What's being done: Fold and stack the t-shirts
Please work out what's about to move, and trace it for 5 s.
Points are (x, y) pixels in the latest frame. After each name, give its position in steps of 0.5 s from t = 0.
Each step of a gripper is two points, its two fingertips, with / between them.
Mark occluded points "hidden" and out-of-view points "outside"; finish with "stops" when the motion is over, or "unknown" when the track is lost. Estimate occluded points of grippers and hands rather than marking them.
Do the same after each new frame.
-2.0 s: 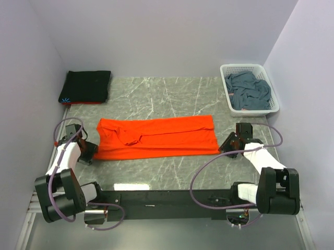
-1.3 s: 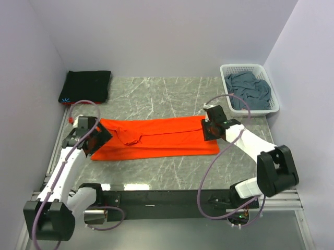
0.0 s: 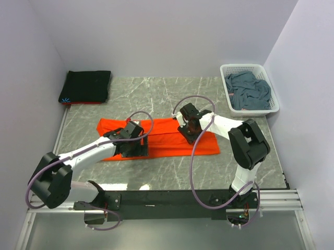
robot's left gripper: (133, 156)/(148, 155) (140, 153)/(154, 153) (142, 154)/(155, 154) (141, 156)/(153, 156) (141, 156)/(152, 156) (141, 156)/(152, 156) (140, 156)/(155, 156) (135, 148)/(151, 145) (107, 149)/(121, 141) (103, 147)/(117, 140) (103, 147)/(116, 139)
robot's right gripper: (189, 143)/(192, 141) (187, 142)/(191, 139) (188, 141)/(188, 141) (189, 141)/(189, 141) (190, 139)/(190, 139) (191, 136)/(191, 136) (193, 131)/(196, 129) (217, 134)/(222, 135) (215, 136)/(218, 137) (215, 136)/(215, 136) (217, 132)/(217, 132)

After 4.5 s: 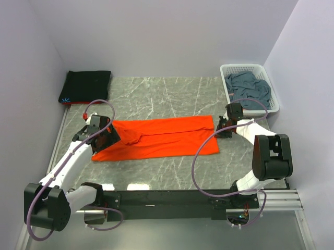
robot's left gripper: (103, 147)/(117, 139) (102, 147)/(116, 139) (107, 147)/(120, 139) (109, 138)/(119, 131) (111, 132)/(118, 126) (115, 129)/(116, 128) (115, 127)/(115, 127) (115, 125)/(115, 125) (115, 122)/(115, 122) (110, 125)/(115, 122) (100, 141)/(109, 132)
robot's right gripper: (215, 136)/(215, 136) (217, 132)/(217, 132) (214, 126)/(217, 127) (163, 133)/(166, 132) (136, 140)/(138, 136) (131, 144)/(133, 140) (129, 144)/(130, 141) (131, 144)/(131, 144) (134, 137)/(134, 137) (144, 133)/(146, 131) (177, 137)/(180, 136)

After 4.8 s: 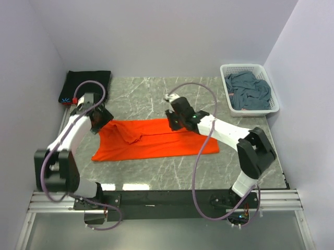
orange t-shirt: (156, 138) (156, 138) (152, 140) (150, 141) (151, 143) (158, 146) (158, 149) (158, 146) stops
robot's left gripper: (100, 130)/(110, 120) (99, 154)/(106, 146) (90, 162)/(96, 150) (102, 146)/(110, 135) (107, 147)/(114, 140) (125, 116)/(138, 112) (145, 103)/(159, 104) (140, 93)/(155, 93) (147, 105)/(162, 104) (147, 114)/(161, 113) (154, 118)/(166, 117)
robot's right gripper: (169, 126)/(172, 125) (183, 147)/(187, 146) (186, 147)/(190, 146) (185, 147)/(188, 146) (182, 153)/(186, 152) (165, 177)/(168, 175) (143, 181)/(146, 178) (160, 167)/(165, 165) (188, 155)/(201, 155) (191, 151)/(203, 153) (191, 151)/(204, 152)

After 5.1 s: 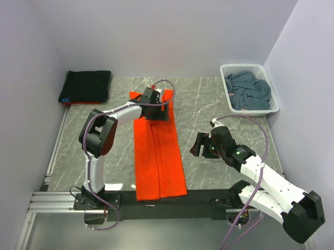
orange t-shirt: (158, 146) (158, 146) (158, 146) (157, 144) (154, 136) (154, 136) (154, 136) (154, 136) (154, 136) (155, 138) (155, 139)
robot's left gripper: (157, 120)/(169, 120) (164, 123)/(176, 126) (139, 101)/(147, 100) (141, 103)/(147, 102) (143, 95)/(153, 93) (127, 94)/(142, 87) (120, 162)/(135, 155) (122, 172)/(136, 167) (126, 182)/(134, 180) (134, 185)/(134, 185) (139, 190)/(139, 190)
robot's right gripper: (191, 151)/(204, 152) (193, 149)/(205, 151) (189, 154)/(197, 154) (185, 154)/(189, 154) (181, 148)/(186, 148) (175, 167)/(184, 167) (175, 176)/(182, 176) (173, 181)/(178, 181) (175, 182)/(175, 182) (175, 182)/(175, 182) (182, 188)/(182, 188)

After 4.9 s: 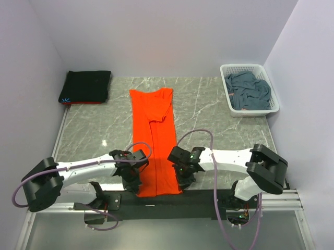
orange t-shirt: (155, 144) (154, 131) (154, 128) (154, 125) stops
robot's left gripper: (138, 193)/(138, 193) (138, 155)/(138, 155) (135, 140)/(135, 140) (134, 133)/(134, 133) (134, 129)/(134, 129) (134, 127)/(134, 127) (132, 128)/(135, 127) (132, 122)/(139, 118) (147, 143)/(148, 143) (149, 146)/(149, 146) (145, 150)/(148, 149)
robot's right gripper: (180, 189)/(180, 189) (179, 155)/(179, 155) (178, 139)/(178, 139) (177, 132)/(177, 132) (177, 129)/(177, 129) (177, 125)/(177, 125) (176, 126)/(177, 126) (174, 119)/(176, 119) (165, 132)/(165, 132) (164, 128)/(164, 128) (167, 103)/(167, 103)

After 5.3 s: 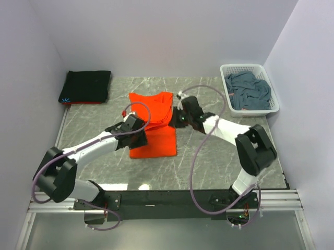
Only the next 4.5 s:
orange t-shirt: (152, 126) (152, 126) (151, 126) (151, 126) (151, 126) (150, 128) (149, 131) stops
robot's left gripper: (140, 145)/(147, 143) (138, 138)/(141, 136) (138, 135)/(140, 135) (136, 118)/(138, 117) (127, 121)/(132, 118) (136, 153)/(139, 151) (131, 160)/(135, 157) (135, 165)/(136, 164) (126, 164)/(131, 160) (126, 167)/(136, 161)
robot's right gripper: (169, 125)/(169, 125) (163, 142)/(163, 142) (159, 149)/(159, 149) (159, 149)/(159, 149) (161, 147)/(162, 147) (167, 154)/(168, 155) (170, 157)/(171, 157) (172, 158)/(172, 158) (176, 148)/(182, 148) (176, 154)/(184, 154)

